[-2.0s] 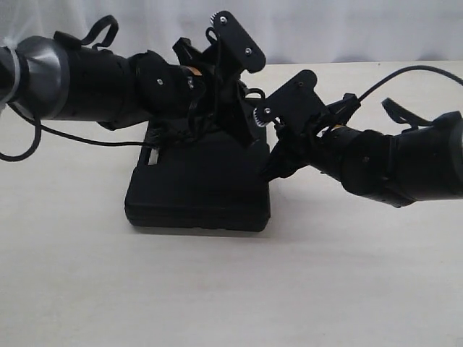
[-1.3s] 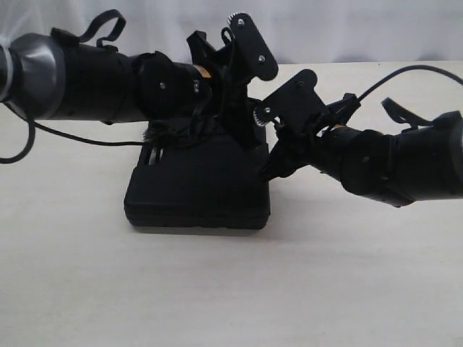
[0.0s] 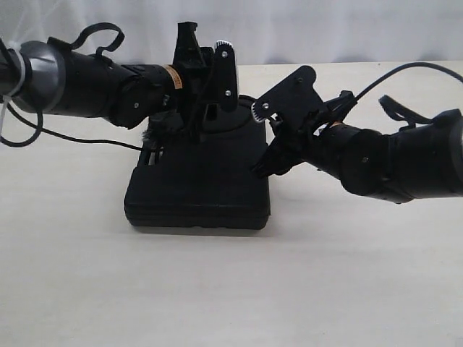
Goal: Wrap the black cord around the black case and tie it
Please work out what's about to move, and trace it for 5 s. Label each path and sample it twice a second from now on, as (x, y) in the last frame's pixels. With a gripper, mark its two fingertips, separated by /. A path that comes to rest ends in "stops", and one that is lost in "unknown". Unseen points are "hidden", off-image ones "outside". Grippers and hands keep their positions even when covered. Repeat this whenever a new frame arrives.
black cord: (217, 129) (217, 131) (217, 130) (217, 128) (219, 122) (220, 120) (221, 123) stops
robot's left gripper: (222, 65)/(224, 100) (212, 75)/(209, 105) (207, 78)/(205, 106) (212, 86)/(211, 90) (201, 58)/(201, 59) (225, 45)/(225, 46) (231, 48)/(231, 50) (231, 52)/(231, 53) stops
robot's right gripper: (273, 126)/(275, 124) (272, 128)/(275, 126) (271, 128)/(273, 126) (267, 127)/(269, 125) (257, 134)/(272, 120) (254, 120)/(279, 98) (252, 82)/(283, 73) (247, 107)/(249, 106) (248, 129)/(250, 127) (250, 75)/(253, 75) (248, 113)/(249, 112)

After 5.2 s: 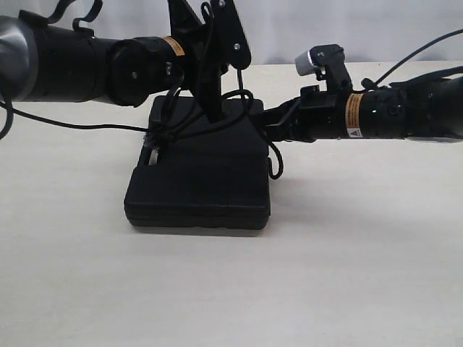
black cord: (221, 125) (221, 124) (221, 125) (222, 130) (223, 131) (223, 131) (229, 134) (236, 137) (243, 133) (246, 129) (250, 126)
robot's left gripper: (231, 53)/(231, 54) (231, 53)/(231, 54) (231, 53)/(231, 54) (231, 54)/(231, 55) (231, 54)/(231, 55) (231, 54)/(231, 55) (231, 55)/(231, 56) (226, 41)/(236, 72) (224, 91)/(226, 134) (224, 121)/(225, 145) (225, 147)/(225, 150)
robot's right gripper: (252, 120)/(254, 119) (245, 93)/(263, 82) (246, 90)/(250, 89) (250, 120)/(252, 119) (271, 123)/(272, 122) (235, 85)/(253, 75) (230, 107)/(235, 105) (260, 107)/(262, 106) (272, 101)/(274, 101) (251, 86)/(254, 85) (255, 85)/(257, 85)

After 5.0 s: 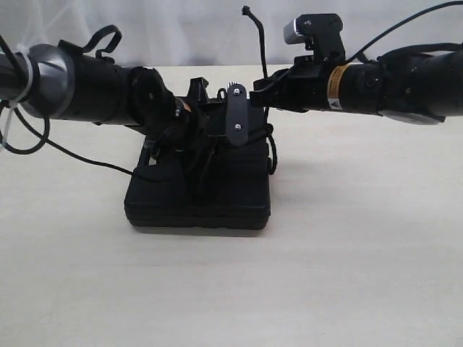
black cord: (250, 126) (260, 126) (271, 129) (273, 135) (275, 139) (276, 141) (276, 142) (273, 141) stops
robot's left gripper: (225, 147)/(225, 150) (224, 151)/(224, 152) (226, 138)/(225, 140) (229, 135)/(228, 143) (243, 125)/(241, 146) (243, 127)/(241, 148) (243, 127)/(241, 147) (243, 127)/(241, 147) (243, 120)/(242, 141) (245, 115)/(243, 136) (245, 114)/(244, 135)
robot's right gripper: (255, 85)/(257, 85) (271, 59)/(273, 59) (343, 72)/(346, 71) (353, 104)/(356, 104) (364, 124)/(367, 124) (365, 126)/(368, 126) (364, 137)/(368, 137) (379, 142)/(411, 149) (397, 117)/(432, 124) (389, 119)/(412, 122) (322, 131)/(341, 121)

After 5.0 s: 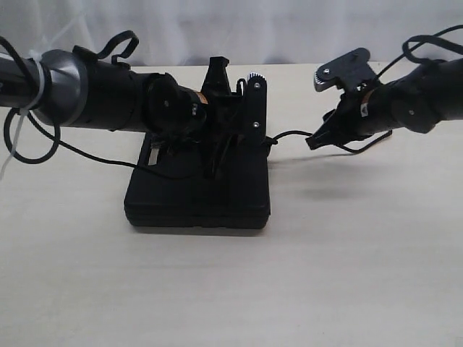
black cord: (273, 139) (273, 139) (283, 138) (290, 137) stops
black plastic case: (201, 162) (201, 162) (210, 162) (218, 160) stops
robot's left gripper: (245, 114)/(244, 135) (245, 114)/(244, 135) (245, 114)/(244, 135) (245, 115)/(243, 136) (243, 107)/(244, 129) (243, 93)/(247, 114) (204, 82)/(204, 82) (98, 51)/(98, 51) outside outside outside
robot's right gripper: (322, 131)/(341, 121) (301, 148)/(317, 136) (323, 138)/(326, 137) (337, 139)/(339, 137) (334, 136)/(345, 132) (351, 127)/(380, 116) (371, 111)/(374, 110) (413, 96)/(417, 95) outside outside outside

